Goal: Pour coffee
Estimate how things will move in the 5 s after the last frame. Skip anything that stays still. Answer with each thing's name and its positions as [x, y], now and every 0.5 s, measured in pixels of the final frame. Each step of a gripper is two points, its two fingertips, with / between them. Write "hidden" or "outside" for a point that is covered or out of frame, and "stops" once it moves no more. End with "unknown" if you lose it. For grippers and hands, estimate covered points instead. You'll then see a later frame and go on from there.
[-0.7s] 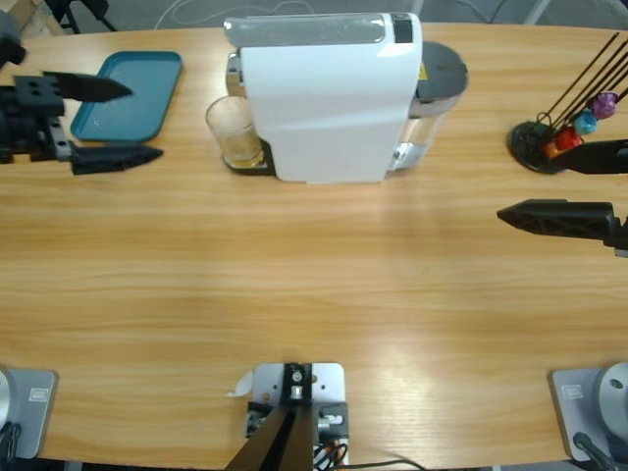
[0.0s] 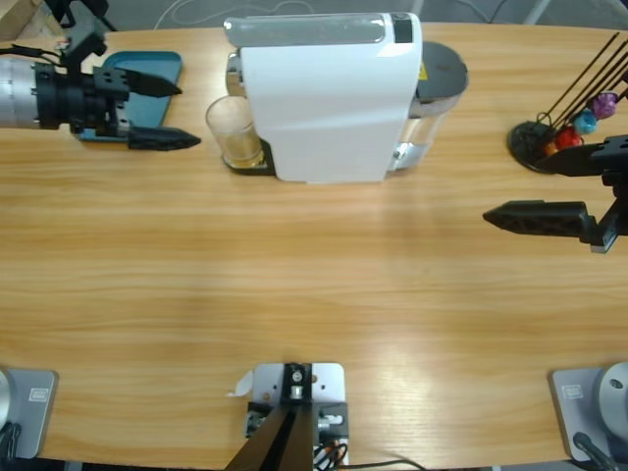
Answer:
clear glass of coffee: [234, 132] [228, 130] [222, 129] stops
robot's left gripper: [154, 80]/[167, 128] [188, 76]/[200, 125] [204, 84]/[216, 132] [205, 80]/[218, 128] [203, 78]/[216, 127] [198, 74]/[211, 124] [178, 61]/[195, 114] [177, 56]/[192, 105] [184, 70]/[197, 116] [189, 80]/[202, 124] [197, 81]/[207, 118]
robot's right gripper: [496, 207]/[546, 159] [486, 211]/[536, 164] [485, 212]/[534, 166] [483, 213]/[532, 167] [483, 213]/[532, 167] [483, 213]/[532, 167] [482, 214]/[531, 168] [477, 217]/[526, 172] stops

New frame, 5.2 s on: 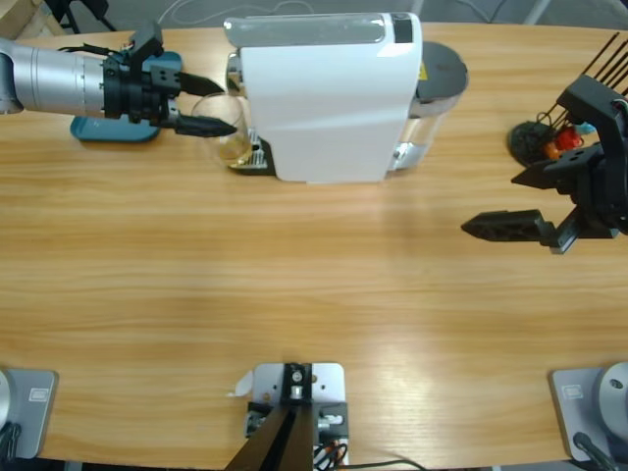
clear glass of coffee: [223, 129] [227, 126] [220, 126] [210, 123] [135, 84] [107, 63] [116, 73] stops
robot's left gripper: [203, 87]/[210, 116] [209, 89]/[213, 105] [204, 96]/[204, 96] [192, 94]/[192, 94] [118, 56]/[118, 56] [78, 39]/[78, 39] [92, 47]/[100, 49] [78, 50]/[117, 64] outside/[34, 25] outside outside
robot's right gripper: [473, 220]/[522, 175] [473, 220]/[522, 175] [473, 220]/[522, 175] [473, 220]/[521, 175] [471, 221]/[519, 177] [470, 222]/[517, 178] [469, 223]/[517, 178] [469, 223]/[517, 178] [470, 225]/[516, 179] [485, 222]/[530, 172] [493, 223]/[538, 172]

